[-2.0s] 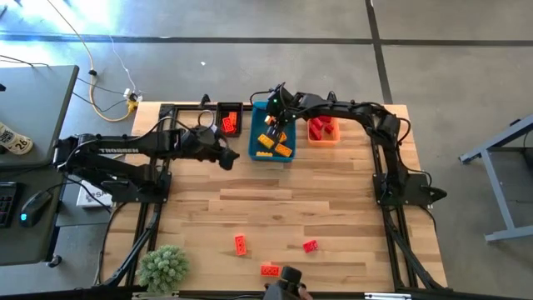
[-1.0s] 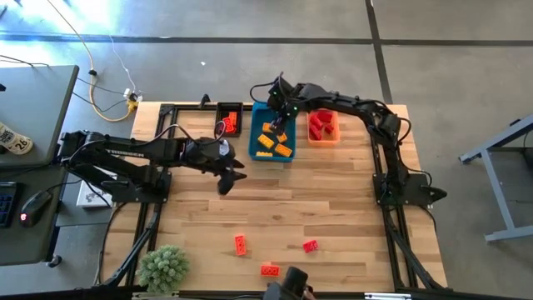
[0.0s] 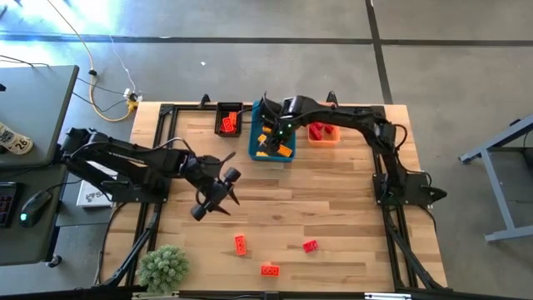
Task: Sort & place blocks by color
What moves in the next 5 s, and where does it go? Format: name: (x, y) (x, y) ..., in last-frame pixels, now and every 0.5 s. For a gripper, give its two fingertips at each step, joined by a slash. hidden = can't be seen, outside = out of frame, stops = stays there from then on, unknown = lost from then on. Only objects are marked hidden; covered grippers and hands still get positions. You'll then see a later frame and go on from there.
orange-red toy block: (241, 245) (241, 245) (241, 245) (241, 245) (241, 245) (241, 245) (241, 245) (241, 245) (242, 245) (248, 224) (243, 184)
robot's left gripper: (239, 205)/(231, 214) (242, 216)/(233, 223) (242, 228)/(232, 234) (243, 236)/(234, 240) (246, 235)/(236, 240) (246, 238)/(236, 242) (244, 240)/(234, 244) (245, 239)/(235, 242) (244, 238)/(238, 240) (246, 218)/(242, 223) (249, 182)/(247, 188)
robot's right gripper: (271, 148)/(279, 140) (269, 153)/(278, 144) (269, 154)/(277, 146) (268, 152)/(277, 143) (267, 154)/(276, 145) (267, 153)/(276, 145) (267, 153)/(276, 145) (267, 153)/(276, 145) (267, 152)/(276, 144) (273, 143)/(281, 134) (284, 135)/(290, 125)

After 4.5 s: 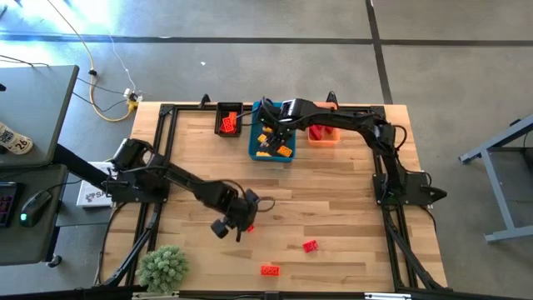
orange-red toy block: (248, 224) (243, 184) (239, 144) (232, 113) (229, 109) (230, 108) (230, 110) (229, 112) (227, 115) hidden hidden
robot's left gripper: (246, 218)/(242, 223) (249, 182)/(247, 188) (238, 140)/(240, 146) (225, 116)/(229, 120) (221, 115)/(225, 118) (223, 115)/(227, 118) (223, 115)/(230, 119) (226, 113)/(233, 119) (229, 109)/(235, 116) (230, 120)/(236, 128) (234, 142)/(240, 151)
robot's right gripper: (273, 143)/(281, 134) (284, 135)/(290, 125) (288, 127)/(294, 118) (285, 125)/(292, 116) (278, 132)/(287, 125) (272, 146)/(281, 139) (267, 165)/(277, 157) (267, 188)/(277, 181) (268, 216)/(277, 207) (276, 239)/(283, 227) (291, 264)/(293, 247)

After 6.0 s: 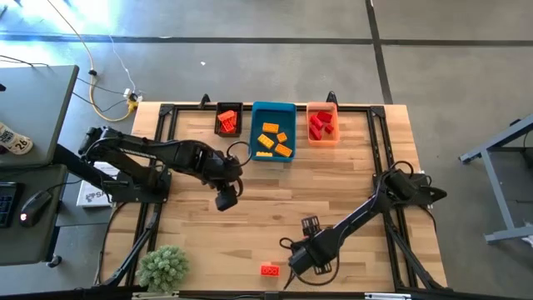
robot's left gripper: (233, 181)/(236, 192) (236, 180)/(239, 191) (242, 172)/(244, 183) (250, 160)/(250, 173) (247, 142)/(249, 154) (243, 133)/(248, 144) (242, 124)/(248, 134) (245, 122)/(251, 132) (249, 130)/(254, 140) (254, 147)/(257, 158) (252, 182)/(251, 194)
robot's right gripper: (314, 252)/(311, 237) (311, 251)/(309, 241) (299, 234)/(300, 228) (291, 188)/(293, 182) (303, 145)/(306, 140) (318, 122)/(321, 117) (322, 119)/(326, 114) (321, 117)/(326, 111) (315, 120)/(323, 114) (301, 121)/(310, 115) (301, 138)/(310, 131)

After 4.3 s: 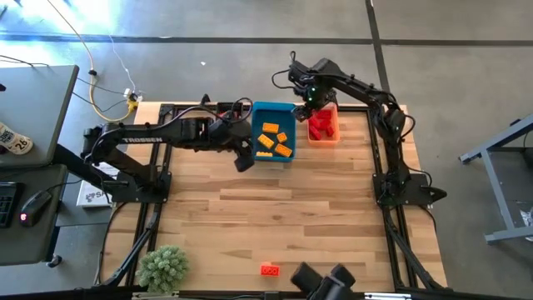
robot's left gripper: (251, 136)/(256, 146) (255, 168)/(255, 179) (250, 194)/(249, 206) (252, 213)/(251, 226) (238, 217)/(237, 230) (228, 211)/(228, 224) (228, 211)/(228, 224) (228, 211)/(229, 224) (228, 211)/(229, 224) (227, 211)/(228, 223) (225, 204)/(225, 217)
robot's right gripper: (308, 119)/(316, 112) (298, 129)/(308, 123) (297, 144)/(306, 136) (295, 151)/(304, 143) (291, 174)/(300, 165) (277, 223)/(284, 212) (273, 262)/(275, 248) (275, 274)/(276, 260) (272, 277)/(273, 263) (272, 277)/(273, 265) (269, 266)/(269, 260)

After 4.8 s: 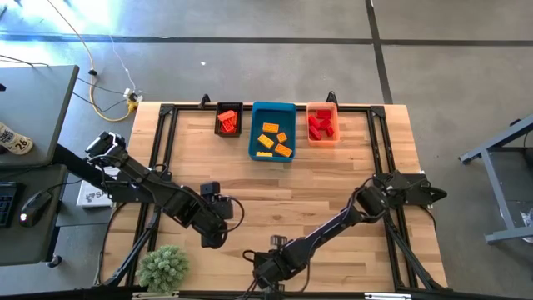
robot's left gripper: (225, 208)/(225, 221) (224, 183)/(225, 195) (226, 159)/(228, 170) (231, 151)/(233, 160) (230, 142)/(232, 150) (230, 136)/(234, 142) (233, 141)/(238, 143) (238, 152)/(242, 152) (240, 158)/(243, 159) (241, 157)/(242, 158) (239, 145)/(240, 147)
robot's right gripper: (270, 270)/(270, 264) (268, 247)/(268, 242) (267, 214)/(267, 208) (268, 201)/(269, 195) (263, 189)/(264, 183) (254, 176)/(255, 171) (258, 161)/(258, 156) (253, 159)/(252, 153) (248, 156)/(247, 150) (248, 155)/(248, 149) (247, 154)/(252, 139)

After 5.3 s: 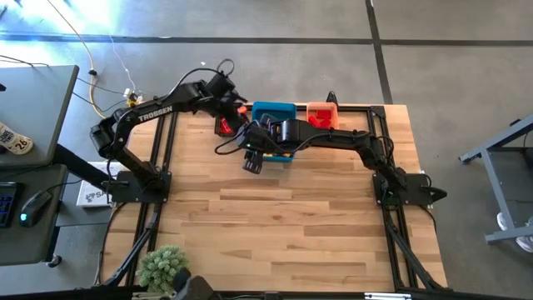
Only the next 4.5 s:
robot's left gripper: (236, 118)/(238, 121) (230, 104)/(233, 105) (230, 114)/(234, 114) (227, 112)/(234, 114) (231, 112)/(239, 113) (233, 109)/(239, 114) (223, 150)/(226, 156) (213, 166)/(213, 174) stops
robot's right gripper: (248, 151)/(254, 136) (256, 131)/(261, 116) (267, 110)/(273, 96) (270, 108)/(276, 95) (274, 107)/(279, 94) (267, 116)/(273, 105) (255, 132)/(263, 121) (235, 145)/(242, 133) (251, 147)/(256, 134) (271, 141)/(274, 126)

